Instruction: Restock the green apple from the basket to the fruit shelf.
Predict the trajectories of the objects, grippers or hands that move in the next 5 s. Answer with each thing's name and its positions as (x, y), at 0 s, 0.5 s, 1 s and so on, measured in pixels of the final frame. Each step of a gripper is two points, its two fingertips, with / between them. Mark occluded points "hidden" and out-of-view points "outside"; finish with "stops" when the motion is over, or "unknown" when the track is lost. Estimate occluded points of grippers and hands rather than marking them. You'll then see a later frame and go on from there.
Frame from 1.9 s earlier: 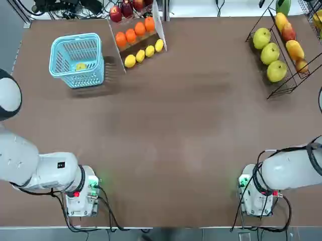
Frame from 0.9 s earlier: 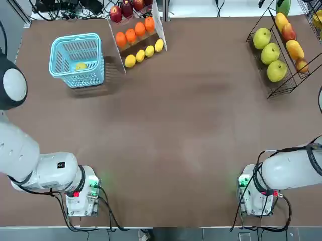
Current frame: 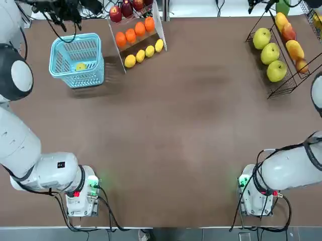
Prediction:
green apple: (81, 69) (81, 69) (81, 69) (81, 69) (81, 69) (82, 69) (82, 68) (76, 59) (75, 44) (94, 26) (130, 22)
left gripper: (65, 31)/(80, 29) (69, 48)/(83, 45) (73, 58)/(87, 55) (74, 65)/(88, 62) (75, 68)/(88, 65) (76, 69)/(89, 66) (77, 70)/(90, 67) (70, 60)/(83, 57) (68, 44)/(81, 40) (86, 28)/(97, 18) (123, 27)/(131, 13)
right gripper: (250, 13)/(266, 11) (237, 20)/(250, 16) (224, 20)/(230, 11) (209, 23)/(212, 10) (199, 28)/(199, 14) (195, 33)/(194, 18) (193, 36)/(192, 20) (192, 37)/(191, 21) (189, 41)/(188, 24) (185, 45)/(183, 29) (182, 48)/(180, 32)

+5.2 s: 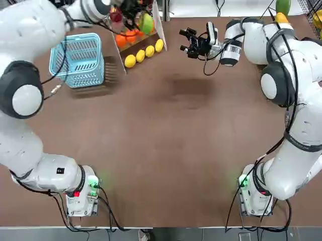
green apple: (146, 24) (171, 34) (172, 40) (177, 45) (179, 46) (182, 44) (190, 37) (204, 26) (217, 17) (231, 7) (242, 0)
left gripper: (139, 30)/(146, 15) (163, 41)/(175, 24) (165, 47)/(176, 30) (170, 52)/(182, 37) (171, 53)/(182, 37) (168, 50)/(181, 34) (151, 38)/(164, 24) (124, 19)/(135, 6) outside outside outside
right gripper: (181, 48)/(180, 32) (178, 52)/(179, 37) (177, 55)/(180, 39) (175, 58)/(180, 42) (174, 57)/(181, 43) (176, 55)/(184, 42) (185, 48)/(193, 35) (199, 37)/(207, 24) (214, 27)/(221, 15) (229, 16)/(236, 7) (241, 8)/(248, 0)

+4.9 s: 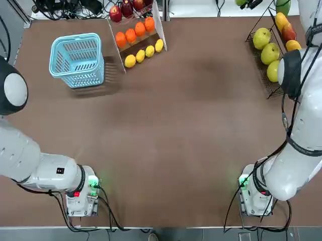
green apple: (242, 0) hidden hidden hidden hidden hidden hidden hidden hidden (312, 1) (312, 1)

